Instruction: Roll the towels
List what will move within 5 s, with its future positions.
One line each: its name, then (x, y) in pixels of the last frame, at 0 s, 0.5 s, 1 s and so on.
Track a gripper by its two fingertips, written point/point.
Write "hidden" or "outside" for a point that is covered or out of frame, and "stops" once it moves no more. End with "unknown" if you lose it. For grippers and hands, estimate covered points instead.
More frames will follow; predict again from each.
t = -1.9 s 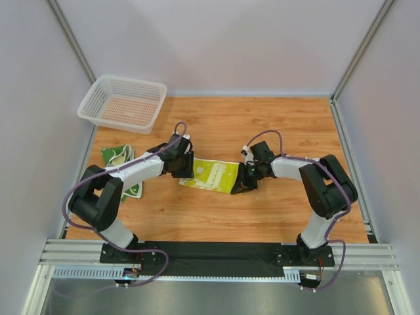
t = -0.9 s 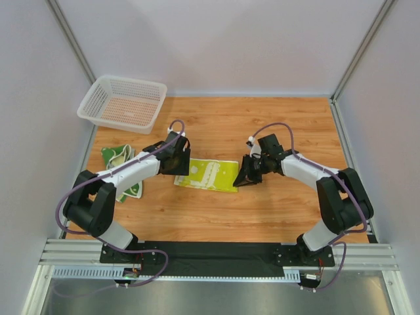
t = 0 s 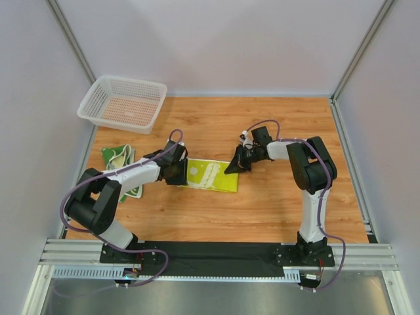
yellow-green patterned towel: (207, 175) (209, 175) (209, 176) (209, 176) (209, 176) (209, 176) (209, 176) (207, 178) (207, 181) stops
robot's left gripper: (180, 183)/(186, 183) (179, 176)/(186, 176) (190, 155)/(200, 158) (222, 178)/(236, 186) (227, 193)/(238, 200) (229, 194)/(237, 200) (232, 195)/(232, 195) (223, 197)/(223, 197) (228, 198)/(228, 198) stops
robot's right gripper: (225, 172)/(225, 172) (225, 176)/(226, 177) (230, 156)/(237, 160) (269, 159)/(285, 166) (277, 167)/(294, 174) (276, 169)/(293, 177) (273, 171)/(289, 178) (253, 174)/(266, 182) (239, 178)/(249, 187) (237, 180)/(241, 182) (238, 178)/(239, 178)

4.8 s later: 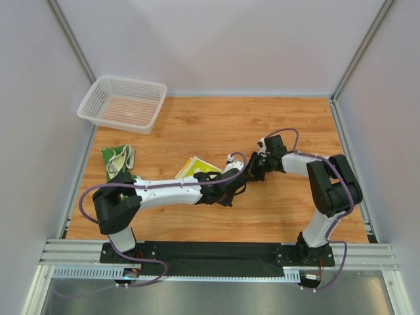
yellow-green patterned towel: (207, 182) (211, 184) (217, 187) stops
robot's left gripper: (228, 199)/(228, 199) (230, 204)/(230, 204) (236, 209)/(236, 209) (232, 206)/(232, 206) (222, 207)/(222, 207) stops
robot's right gripper: (238, 179)/(238, 179) (240, 174)/(247, 178) (256, 161)/(265, 165) (256, 162)/(265, 166) (250, 165)/(258, 167) (237, 179)/(237, 179) (229, 193)/(229, 193) (236, 183)/(236, 183) (244, 166)/(245, 167) (246, 181)/(252, 186) (238, 188)/(243, 192)

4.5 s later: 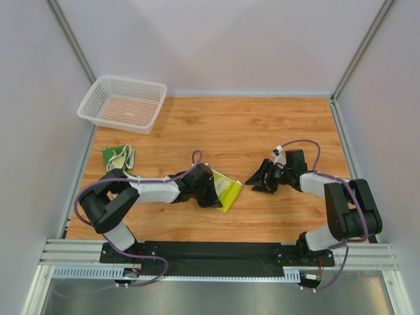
robot's left gripper: (221, 205)/(221, 205) (221, 205)/(221, 205) (221, 205)/(221, 205) (221, 205)/(221, 205) (216, 201)/(218, 202) (228, 205)/(232, 208) (224, 207)/(230, 211) (222, 205)/(228, 210) (223, 205)/(224, 205) (225, 209)/(225, 209) (227, 214)/(227, 214)
robot's right gripper: (246, 182)/(251, 187) (238, 188)/(243, 192) (232, 189)/(236, 192) (233, 191)/(234, 192) (234, 190)/(235, 190) (234, 192)/(235, 192) (234, 193)/(235, 193) (233, 192)/(234, 192) (232, 191)/(233, 192) (233, 191)/(237, 193) (238, 190)/(245, 192)

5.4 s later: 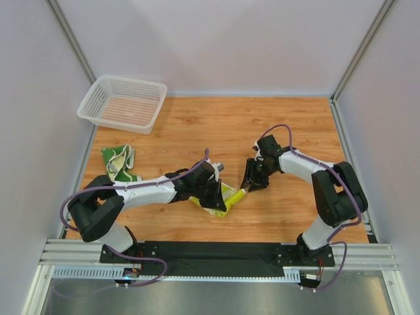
robot's left gripper: (226, 210)/(226, 210) (223, 211)/(223, 211) (220, 213)/(220, 213) (222, 213)/(222, 213) (222, 214)/(222, 214) (217, 211)/(217, 211) (206, 210)/(208, 210) (221, 201)/(225, 203) (222, 210)/(226, 214) (219, 209)/(224, 213) (217, 208)/(226, 217)
robot's right gripper: (242, 188)/(248, 190) (246, 174)/(254, 178) (238, 190)/(247, 194) (231, 195)/(241, 198) (231, 198)/(235, 200) stops

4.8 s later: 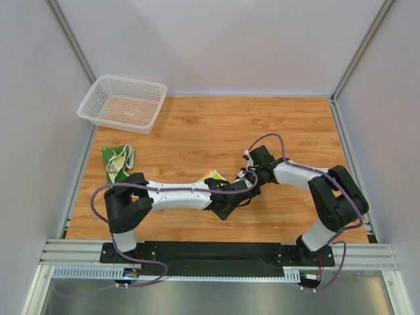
yellow-green patterned towel: (219, 194) (218, 193) (218, 192) (218, 195) (219, 199) (219, 204) (219, 205) (220, 206) (219, 205) (218, 203) (217, 202)
robot's left gripper: (218, 209)/(224, 214) (218, 208)/(226, 217) (221, 211)/(221, 211) (223, 212)/(223, 212) (223, 220)/(223, 220) (225, 216)/(225, 216) (223, 218)/(223, 218) (222, 219)/(222, 219) (221, 218)/(221, 218) (220, 218)/(220, 218) (207, 213)/(216, 213)
robot's right gripper: (235, 198)/(236, 199) (235, 198)/(236, 198) (233, 195)/(234, 196) (236, 196)/(237, 196) (240, 189)/(245, 190) (246, 183)/(250, 184) (240, 185)/(247, 188) (234, 196)/(244, 199) (229, 201)/(239, 203) (230, 202)/(234, 203) (230, 200)/(232, 200)

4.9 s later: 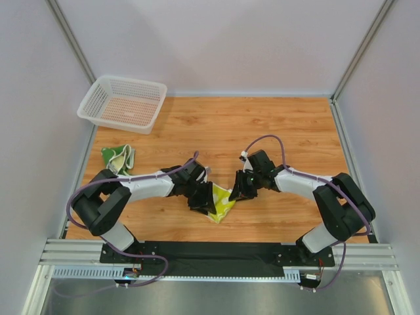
yellow-green patterned towel: (217, 202) (217, 202) (217, 202) (217, 202) (216, 202) (215, 201) (216, 203) (217, 206) (212, 207) stops
robot's left gripper: (208, 214)/(216, 213) (201, 202)/(213, 206) (215, 202)/(225, 211) (220, 208)/(230, 216) (216, 212)/(226, 220) (214, 213)/(222, 219) (220, 216)/(221, 217) (220, 221)/(221, 222) (216, 218)/(217, 218) stops
robot's right gripper: (230, 199)/(232, 200) (229, 199)/(232, 199) (229, 197)/(231, 198) (230, 198)/(232, 198) (229, 198)/(231, 198) (228, 197)/(230, 197) (228, 196)/(233, 197) (235, 185)/(243, 187) (236, 186)/(245, 189) (226, 193)/(234, 196) (218, 200)/(226, 202)

